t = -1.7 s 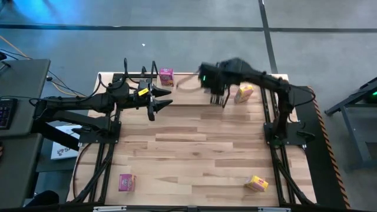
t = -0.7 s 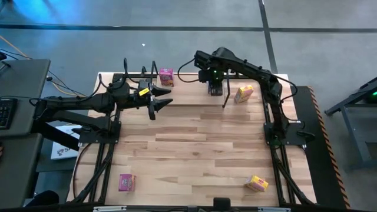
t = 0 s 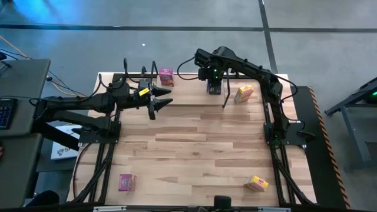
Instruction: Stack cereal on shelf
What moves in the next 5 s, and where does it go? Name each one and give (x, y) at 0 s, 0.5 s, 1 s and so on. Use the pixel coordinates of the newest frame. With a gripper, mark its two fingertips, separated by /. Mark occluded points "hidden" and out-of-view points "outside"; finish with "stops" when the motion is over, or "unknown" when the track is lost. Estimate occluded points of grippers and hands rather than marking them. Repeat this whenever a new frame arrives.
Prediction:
robot's left gripper: (172, 92)/(173, 99) (172, 92)/(173, 99) (171, 91)/(173, 99) (171, 91)/(173, 99) (171, 91)/(173, 99) (171, 91)/(173, 99) (172, 94)/(173, 102) (172, 94)/(173, 102) (170, 86)/(172, 92) (165, 75)/(169, 82) (164, 73)/(168, 78)
robot's right gripper: (214, 86)/(214, 82) (214, 89)/(214, 85) (215, 88)/(215, 84) (215, 88)/(215, 84) (215, 88)/(216, 80) (216, 85)/(216, 76) (211, 84)/(214, 76) (222, 107)/(226, 100) (227, 102)/(232, 95) (234, 82)/(241, 85) (246, 84)/(253, 91)

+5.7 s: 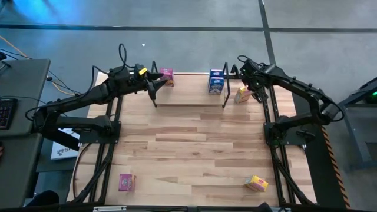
yellow cereal box: (244, 94) (244, 94) (244, 94) (244, 94) (247, 99) (231, 98) (209, 91) (198, 84) (195, 81) stops
robot's left gripper: (164, 74)/(167, 80) (164, 74)/(167, 80) (164, 75)/(167, 81) (164, 77)/(167, 82) (163, 77)/(167, 82) (164, 69)/(167, 74) (163, 64)/(165, 69) stops
robot's right gripper: (245, 86)/(251, 93) (243, 85)/(248, 93) (243, 88)/(247, 95) (245, 88)/(249, 93) (248, 90)/(252, 91) (236, 102)/(238, 103) (208, 75)/(208, 74) (197, 76)/(199, 74) (195, 80)/(197, 77) stops

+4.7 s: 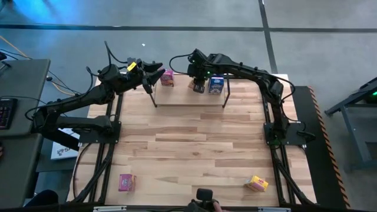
robot's left gripper: (163, 64)/(165, 69) (163, 64)/(165, 69) (163, 64)/(165, 69) (164, 65)/(166, 71) (163, 65)/(166, 71) (159, 75)/(160, 82) (154, 76)/(156, 83) (155, 76)/(156, 83) (154, 76)/(156, 81) (155, 78)/(156, 83) (155, 80)/(157, 85)
robot's right gripper: (194, 82)/(195, 78) (194, 83)/(195, 77) (194, 83)/(196, 74) (196, 82)/(197, 73) (199, 82)/(200, 73) (201, 83)/(203, 75) (206, 87)/(210, 80) (212, 84)/(216, 78) (221, 116)/(223, 110) (240, 152)/(246, 146) (254, 180)/(261, 172)

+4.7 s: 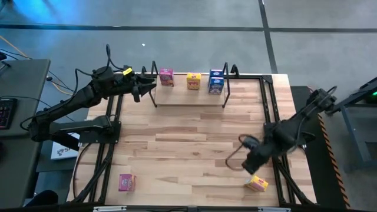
yellow cereal box: (257, 184) (257, 184) (257, 184) hidden hidden hidden (216, 165) (202, 124) (192, 92) stops
robot's right gripper: (248, 167)/(255, 161) (254, 183)/(260, 175) (257, 185)/(264, 177) (255, 186)/(262, 178) (255, 187)/(261, 179) (256, 186)/(260, 181) (222, 168)/(225, 163) (191, 99)/(194, 95) (195, 94)/(196, 90) stops

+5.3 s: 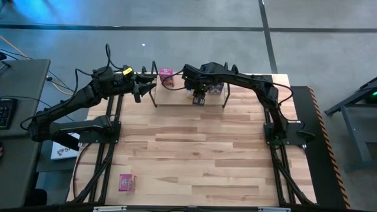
robot's right gripper: (197, 94)/(198, 90) (196, 95)/(197, 91) (196, 96)/(197, 88) (195, 94)/(196, 86) (196, 89)/(197, 81) (196, 85)/(197, 77) (197, 83)/(199, 76) (199, 101)/(199, 100) (198, 98)/(198, 98) (198, 99)/(198, 99) (199, 95)/(199, 95)

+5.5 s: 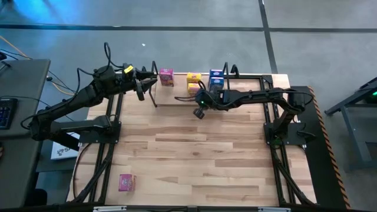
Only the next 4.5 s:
robot's left gripper: (154, 73)/(157, 79) (155, 75)/(158, 81) (154, 74)/(157, 79) (157, 81)/(159, 87) (138, 120)/(142, 125) (123, 155)/(129, 160) (110, 176)/(119, 180) (110, 178)/(119, 182) (112, 179)/(124, 183) (114, 181)/(127, 184)
robot's right gripper: (199, 100)/(199, 100) (217, 123)/(217, 123) (211, 105)/(211, 105) (212, 95)/(212, 95) (212, 96)/(212, 96) (211, 101)/(211, 101) stops

